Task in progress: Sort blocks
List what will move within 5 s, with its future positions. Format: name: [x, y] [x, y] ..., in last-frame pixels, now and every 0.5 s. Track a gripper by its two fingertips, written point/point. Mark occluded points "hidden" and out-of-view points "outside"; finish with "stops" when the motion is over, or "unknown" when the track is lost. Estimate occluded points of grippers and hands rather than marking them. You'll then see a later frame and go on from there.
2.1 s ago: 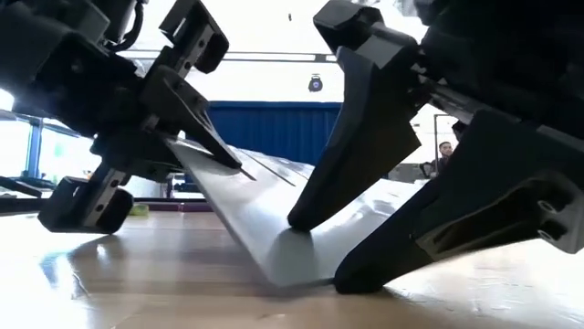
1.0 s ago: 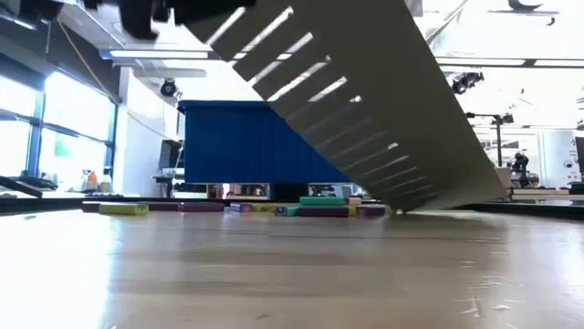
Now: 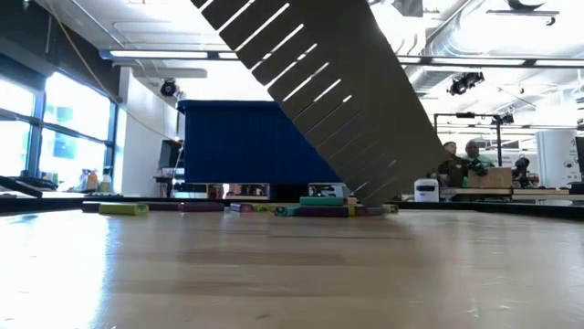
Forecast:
grey slotted divider: [321, 73] [321, 75] [361, 62] [411, 46] [435, 35] [451, 37] [465, 44] [465, 46] [465, 47] [471, 44] [459, 34]
maroon block: [368, 210] [368, 210] [383, 213] [402, 217] stops
robot's left gripper: outside outside outside outside [230, 4]/outside [252, 74]/[257, 70] [264, 98]/[266, 95] [265, 123]/[266, 122] [267, 118]/[267, 119] [269, 98]/[269, 98] [269, 100]/[268, 99]
robot's right gripper: [344, 4]/[342, 16] [323, 52]/[323, 53] [323, 38]/[323, 38] outside outside outside outside outside outside outside outside

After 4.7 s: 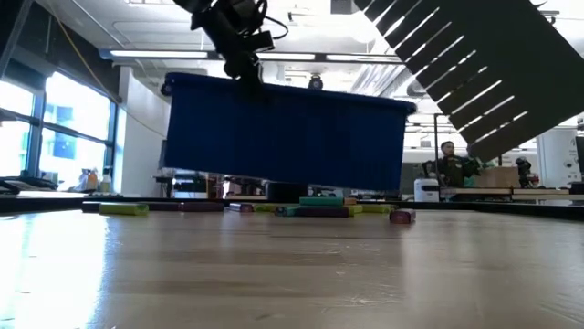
grey slotted divider: [474, 41] [449, 29] [423, 17] [397, 16] [366, 34] [338, 47] [327, 58] [315, 51] [314, 51] [306, 43] [299, 33]
blue plastic bin: [287, 132] [290, 137] [294, 142] [296, 145] [296, 145] [299, 146] [305, 146] [308, 146] [319, 145] stops
purple block: [162, 207] [162, 207] [162, 207] [162, 207] [162, 207] [165, 207] [173, 207] [179, 207] [200, 207] stops
purple block: [202, 207] [202, 207] [203, 207] [203, 207] [203, 207] [205, 207] [208, 207] [211, 208] [224, 208] stops
robot's left gripper: [271, 97]/[270, 97] [267, 101]/[265, 97] [263, 81]/[258, 73] outside outside outside outside outside outside outside outside
robot's right gripper: outside outside outside outside outside [320, 47]/[320, 47] [324, 58]/[324, 58] [312, 45]/[312, 45] [313, 47]/[313, 47] [315, 28]/[319, 27] [357, 29]/[359, 28]

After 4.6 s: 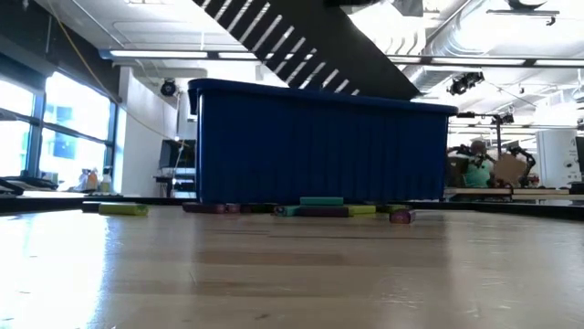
grey slotted divider: [305, 41] [298, 30] [291, 20] [286, 16] [282, 16] [281, 24] [282, 24] [290, 21] stops
blue plastic bin: [321, 145] [321, 145] [321, 145] [321, 145] [321, 145] [318, 146] [318, 146] [318, 146] [309, 146] [297, 146] [299, 146]
purple block: [203, 207] [203, 207] [203, 207] [203, 207] [203, 207] [192, 208] [192, 208] [192, 208] [175, 208] [155, 207] [152, 207]
purple block: [226, 208] [226, 208] [226, 208] [226, 208] [226, 208] [219, 208] [219, 208] [219, 208] [211, 208] [201, 207] [200, 207]
robot's right gripper: [322, 17]/[326, 15] [363, 37]/[364, 39] [389, 41]/[391, 44] [379, 68]/[382, 69] [378, 124]/[381, 124] [358, 94]/[359, 99] [426, 84]/[432, 81] [435, 116]/[451, 115] [410, 130]/[426, 136] [416, 127]/[431, 129] [403, 96]/[413, 98]

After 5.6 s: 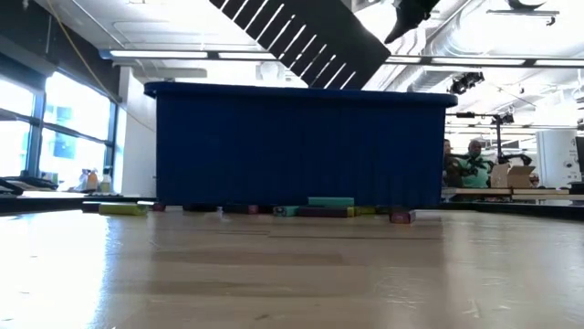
grey slotted divider: [290, 20] [297, 17] [306, 18] [300, 55] [297, 69] [296, 70] [298, 71] [301, 72] [302, 71] [295, 74] [294, 73]
robot's left gripper: outside outside outside outside [221, 5]/[222, 6] [212, 35]/[213, 36] [205, 43]/[205, 43] [220, 33]/[220, 33] [227, 48]/[227, 48] [223, 45]/[223, 45] [229, 32]/[229, 32]
robot's right gripper: [381, 56]/[384, 53] [368, 61]/[369, 59] [379, 70]/[379, 70] [392, 78]/[392, 78] [389, 77]/[389, 77] [389, 78]/[389, 78] [382, 73]/[382, 73] [375, 55]/[375, 55] [382, 48]/[382, 48] [373, 65]/[373, 65] [378, 56]/[378, 56]

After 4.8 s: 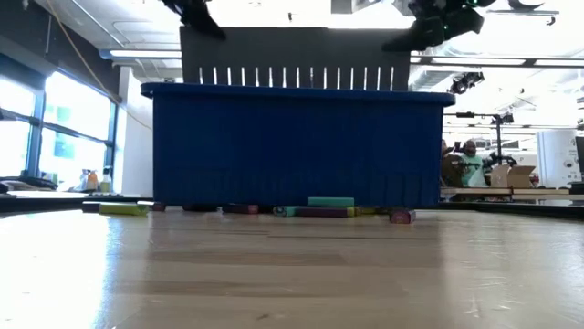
blue plastic bin: [297, 146] [295, 146] [293, 146] [292, 146] [292, 146] [291, 146] [285, 147] stops
robot's left gripper: [228, 36]/[228, 36] [232, 30]/[232, 30] [235, 28]/[235, 28] stops
robot's right gripper: [376, 57]/[376, 57] [375, 66]/[375, 66] [372, 61]/[372, 61] [379, 60]/[379, 60] [375, 59]/[375, 59] [365, 61]/[365, 61] [366, 57]/[366, 57] [366, 67]/[366, 67] [370, 57]/[370, 57] [369, 61]/[369, 61] [370, 64]/[370, 64]

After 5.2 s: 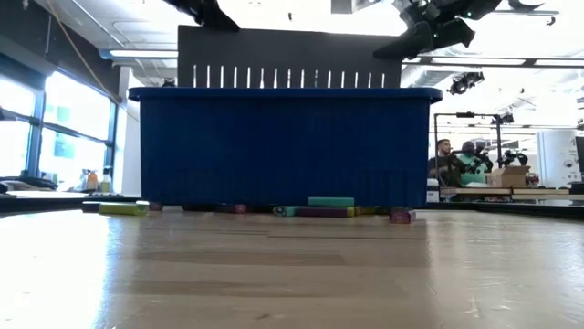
grey slotted divider: [289, 75] [289, 77] [289, 77] [290, 77] [290, 79] [294, 88] [295, 88] [295, 84] [292, 77] stops
robot's left gripper: [239, 30]/[239, 30] [237, 36]/[237, 36] [237, 36]/[237, 36] [238, 35]/[238, 35] [237, 36]/[237, 36] [242, 50]/[242, 50] [243, 52]/[243, 52] [246, 44]/[246, 44] [248, 31]/[248, 31] stops

